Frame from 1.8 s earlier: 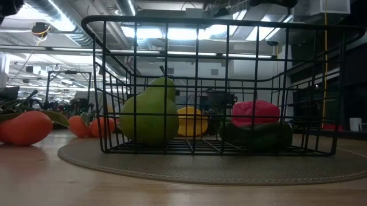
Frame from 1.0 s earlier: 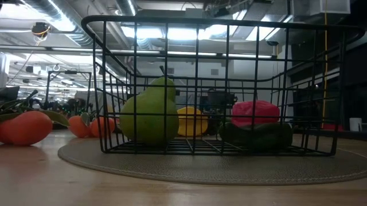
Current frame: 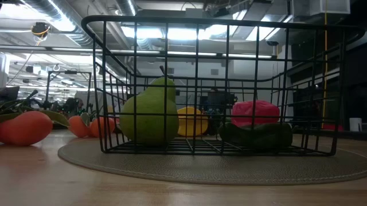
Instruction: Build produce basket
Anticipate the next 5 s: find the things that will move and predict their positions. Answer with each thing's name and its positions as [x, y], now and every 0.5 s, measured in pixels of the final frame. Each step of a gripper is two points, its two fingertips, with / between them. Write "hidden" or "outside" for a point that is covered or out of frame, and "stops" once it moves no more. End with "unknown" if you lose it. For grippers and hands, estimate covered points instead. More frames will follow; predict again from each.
yellow pear: hidden hidden hidden hidden hidden hidden [182, 2] [192, 37] [204, 80] [213, 115] [213, 115]
robot's left gripper: outside outside outside outside outside outside outside outside [148, 0]/outside [48, 64]/[43, 58] [37, 75]/[31, 70]
robot's right gripper: outside outside outside outside outside outside outside outside outside/[219, 2] [218, 0]/[221, 4] [218, 0]/[221, 4]

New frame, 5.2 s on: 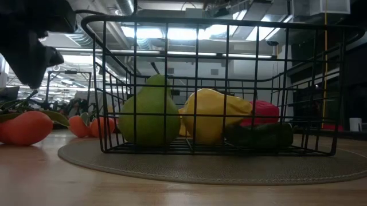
tangerine cluster with leaves: [23, 125] [23, 125] [23, 125] [23, 125] [24, 125] [38, 105] [56, 81] [101, 42] [144, 8] [167, 4] [172, 4]
robot's left gripper: [37, 85]/[32, 81] [30, 99]/[25, 97] [25, 98]/[19, 96] [21, 92]/[15, 88] [20, 102]/[13, 99] [30, 105]/[26, 103] [35, 96]/[35, 96] [107, 27]/[107, 27] outside outside outside
robot's right gripper: [218, 0]/[221, 4] [218, 1]/[221, 5] [219, 1]/[221, 5] [218, 1]/[221, 5] [220, 2]/[222, 6] [220, 2]/[222, 6] [220, 2]/[223, 6] [220, 2]/[223, 6] [220, 3]/[223, 6] outside outside

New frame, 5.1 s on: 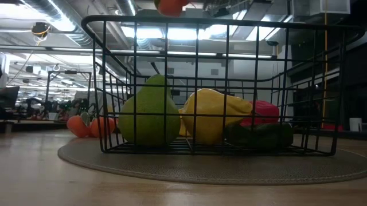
tangerine cluster with leaves: [173, 3] [175, 4] [178, 4] [181, 4] [184, 5] [195, 11] [211, 21] [219, 19] [225, 14] [227, 13] [218, 8]
robot's left gripper: outside outside outside outside outside outside [136, 1]/[136, 3] [104, 12]/[104, 10] [89, 55]/[87, 53] [94, 58]/[93, 57] [94, 58]/[93, 57]
robot's right gripper: outside outside outside outside outside outside [192, 12]/[192, 12] [210, 5]/[210, 5] [208, 1]/[208, 1] [208, 0]/[208, 0] outside

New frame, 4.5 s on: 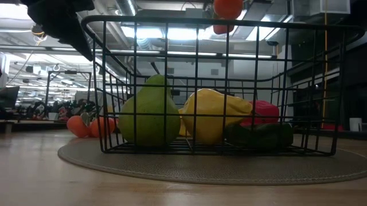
tangerine cluster with leaves: [227, 13] [218, 8] [205, 46] [192, 115] [190, 127] stops
robot's right gripper: [208, 0]/[208, 0] outside outside outside outside [200, 40]/[204, 45] [201, 91]/[206, 93] [203, 112]/[208, 112] [204, 126]/[209, 125] [209, 113]/[209, 113] [204, 54]/[204, 54]

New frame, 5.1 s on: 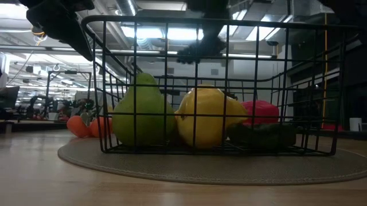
dark grape bunch: [201, 51] [203, 21] [196, 2] hidden hidden hidden hidden [204, 88] [210, 92] stops
robot's right gripper: [205, 47]/[205, 47] [209, 18]/[209, 18] outside outside outside outside outside outside outside outside [184, 22]/[189, 27]

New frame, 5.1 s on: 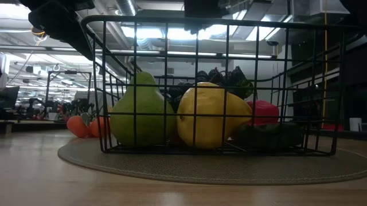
robot's right gripper: [184, 33]/[189, 37] [181, 88]/[182, 89] [181, 105]/[181, 104] [181, 106]/[181, 106] [179, 87]/[180, 88] [178, 72]/[178, 74] [188, 94]/[187, 97] [186, 106]/[185, 109] [190, 113]/[189, 115] [189, 115]/[189, 116] [191, 106]/[191, 106]

